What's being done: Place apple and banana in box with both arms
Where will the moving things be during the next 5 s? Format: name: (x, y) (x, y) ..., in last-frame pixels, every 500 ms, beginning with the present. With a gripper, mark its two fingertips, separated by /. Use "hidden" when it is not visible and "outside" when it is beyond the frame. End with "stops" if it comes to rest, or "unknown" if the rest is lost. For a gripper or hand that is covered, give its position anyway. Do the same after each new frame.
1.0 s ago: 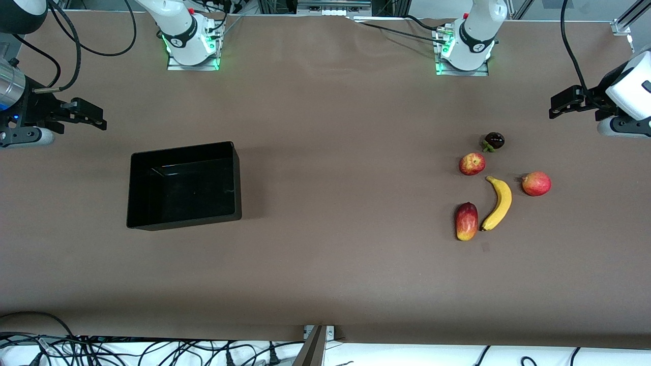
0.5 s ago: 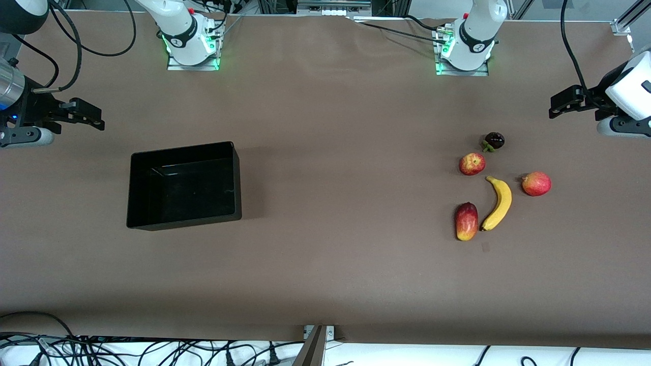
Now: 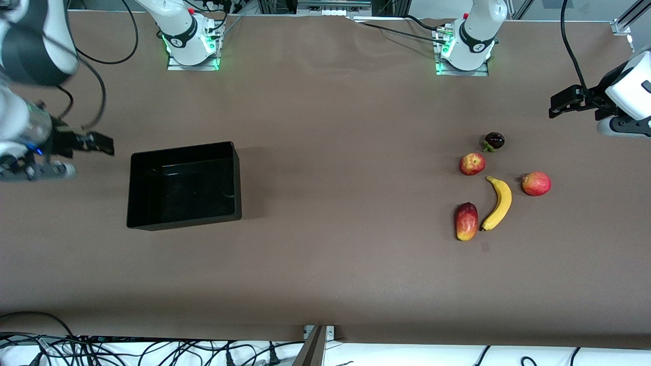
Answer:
black box: (184, 186) (184, 186) (184, 186) (186, 192) (229, 202) (287, 198) (347, 192) (393, 187) stops
red-yellow apple: (472, 164) (472, 164) (472, 164) (472, 164) (472, 164) (481, 165) (491, 167) (488, 168) (443, 167) (418, 170) (413, 170)
robot's left gripper: (551, 114)/(593, 116) (548, 113)/(589, 115) (514, 141)/(548, 143) (483, 169)/(512, 171) (467, 168)/(493, 169) (465, 166)/(483, 167) (487, 167)/(508, 168) (475, 168)/(497, 171) (431, 167)/(450, 172) (406, 171)/(424, 175) (405, 172)/(431, 176)
robot's right gripper: (73, 155)/(111, 152) (100, 189)/(131, 187) (122, 183)/(142, 182) (135, 184)/(136, 184) (167, 193)/(169, 193) (267, 180)/(269, 180) (327, 180)/(329, 180) (341, 173)/(345, 173) (305, 189)/(329, 188) (174, 208)/(207, 209) (115, 164)/(151, 168)

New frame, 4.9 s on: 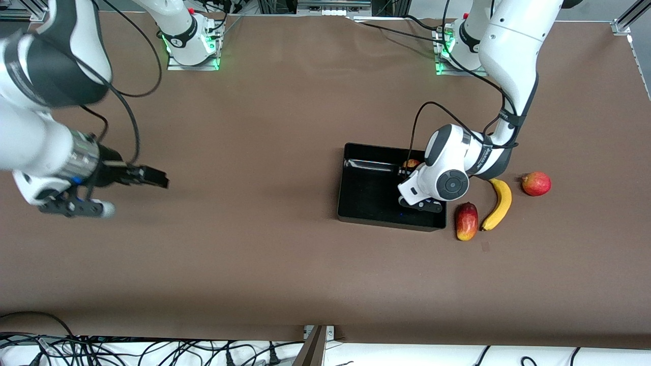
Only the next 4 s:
yellow banana: (499, 203) (499, 203) (499, 203) (499, 201) (480, 189) (386, 172) (380, 184) stops
robot's left gripper: (400, 171)/(424, 175) (464, 180)/(496, 186) (495, 205)/(520, 222) (491, 204)/(502, 213) (482, 197)/(490, 204) (388, 178)/(399, 181) (378, 185)/(388, 187) (382, 186)/(408, 191) (485, 182)/(522, 181)
robot's right gripper: (130, 181)/(165, 183) (98, 132)/(135, 135) (99, 127)/(135, 129) (96, 130)/(133, 132) stops

